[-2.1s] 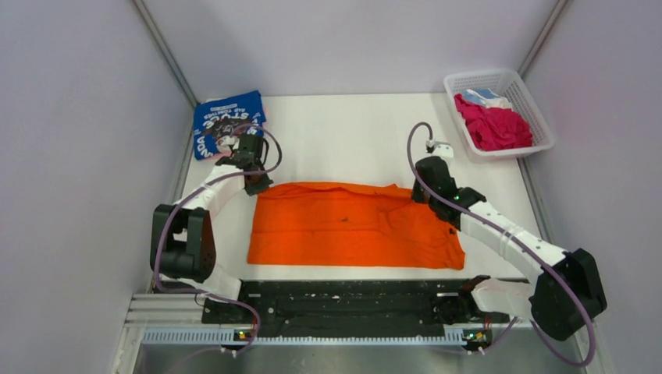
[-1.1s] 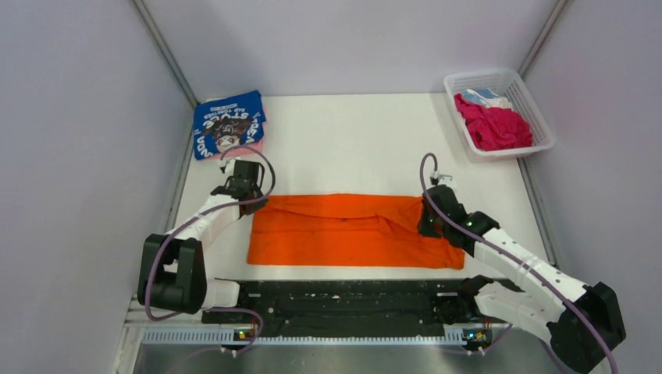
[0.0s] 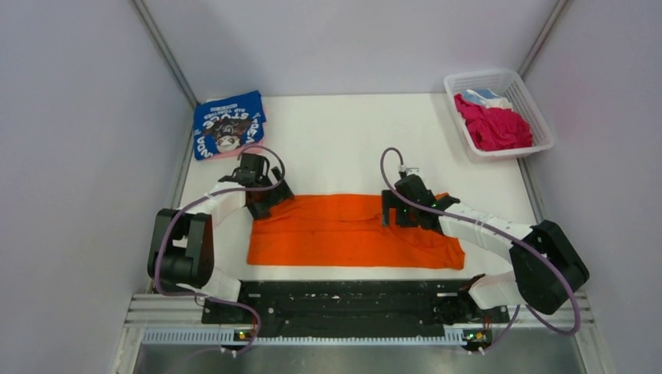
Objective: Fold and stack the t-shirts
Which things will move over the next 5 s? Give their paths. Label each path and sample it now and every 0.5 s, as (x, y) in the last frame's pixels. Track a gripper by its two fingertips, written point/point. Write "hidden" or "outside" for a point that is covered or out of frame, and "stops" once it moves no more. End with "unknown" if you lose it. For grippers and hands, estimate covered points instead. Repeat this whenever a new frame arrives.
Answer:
orange t-shirt: (355, 230) (355, 230) (353, 230) (352, 220) (350, 199) (347, 192) (346, 190) (345, 190) (345, 190) (346, 192) (346, 196)
robot's left gripper: (271, 213)/(293, 198) (270, 213)/(292, 197) (268, 212)/(290, 197) (265, 216)/(287, 199) (303, 247)/(326, 232) (331, 260)/(357, 250) (303, 275)/(331, 268) (282, 262)/(308, 252) (297, 259)/(311, 255) (306, 257)/(306, 257) (308, 269)/(308, 269)
robot's right gripper: (383, 219)/(412, 218) (365, 248)/(390, 239) (376, 236)/(403, 234) (396, 203)/(421, 214) (359, 136)/(380, 143) (330, 129)/(351, 130) (336, 130)/(357, 129) (356, 116)/(381, 112) (374, 230)/(400, 228) (367, 265)/(384, 264) (375, 270)/(376, 270)

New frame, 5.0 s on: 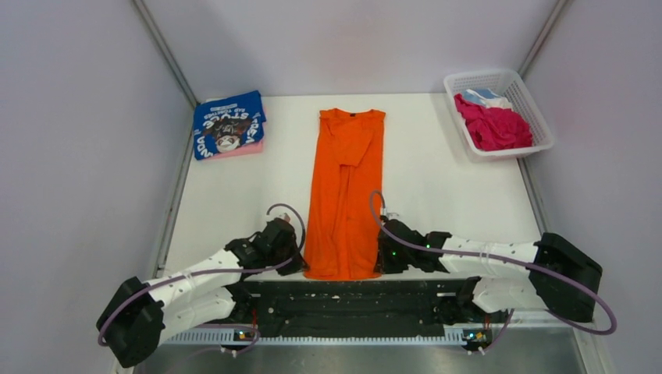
orange t-shirt: (346, 196) (346, 191) (345, 178) (345, 169) (345, 167) (345, 167) (345, 167) (346, 168) (346, 171) (341, 190) (343, 181)
robot's left gripper: (308, 268)/(308, 268) (316, 267)/(316, 267) (321, 205)/(321, 205) (316, 176)/(316, 176) (302, 164)/(323, 153) (292, 203)/(316, 191) (308, 213)/(317, 207) (314, 211)/(314, 211) (312, 214)/(312, 214) (304, 229)/(304, 229) (309, 184)/(309, 184)
robot's right gripper: (374, 269)/(376, 269) (371, 265)/(372, 265) (369, 213)/(369, 214) (373, 185)/(374, 185) (366, 164)/(384, 171) (371, 192)/(396, 198) (370, 210)/(387, 215) (373, 213)/(384, 216) (379, 223)/(379, 223) (375, 236)/(375, 236) (383, 190)/(383, 190)

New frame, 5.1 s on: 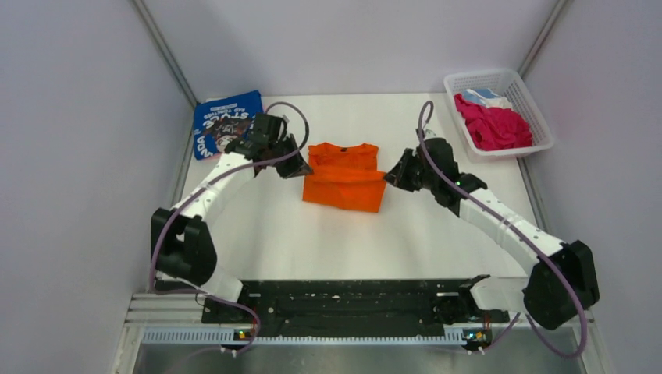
orange t-shirt: (343, 178) (339, 172) (341, 168) (341, 168) (341, 168) (348, 187) (354, 211) (348, 201) (333, 180) (295, 148) (259, 124)
robot's left gripper: (311, 172)/(311, 172) (306, 152)/(306, 152) (300, 140)/(319, 126) (315, 144)/(334, 131) (313, 143)/(332, 131) (311, 173)/(331, 161) (296, 207)/(320, 195) (323, 211)/(328, 208) (306, 172)/(306, 172) (267, 126)/(268, 126) (250, 104)/(250, 104)
robot's right gripper: (385, 177)/(385, 177) (378, 152)/(379, 152) (370, 136)/(386, 143) (358, 147)/(378, 152) (348, 146)/(368, 151) (348, 159)/(368, 162) (366, 167)/(391, 169) (399, 186)/(425, 193) (410, 187)/(437, 194) (416, 190)/(444, 198) (417, 192)/(446, 200)

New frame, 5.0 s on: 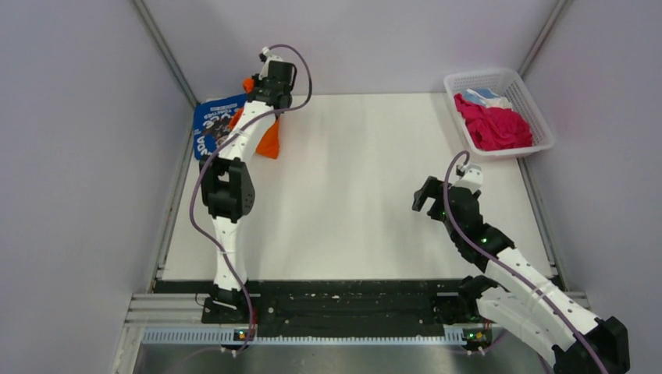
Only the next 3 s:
orange t-shirt: (257, 122) (257, 109) (244, 115) (235, 121) stops
robot's left gripper: (251, 104)/(251, 104) (249, 89)/(250, 89) (223, 90)/(223, 90) (196, 109)/(217, 108) (192, 105)/(219, 97) (265, 175)/(292, 169) (263, 201)/(290, 196)
robot's right gripper: (417, 192)/(446, 200) (417, 193)/(446, 200) (417, 196)/(446, 203) (412, 193)/(442, 199) (411, 191)/(441, 197) (415, 192)/(444, 199) (418, 206)/(446, 215)

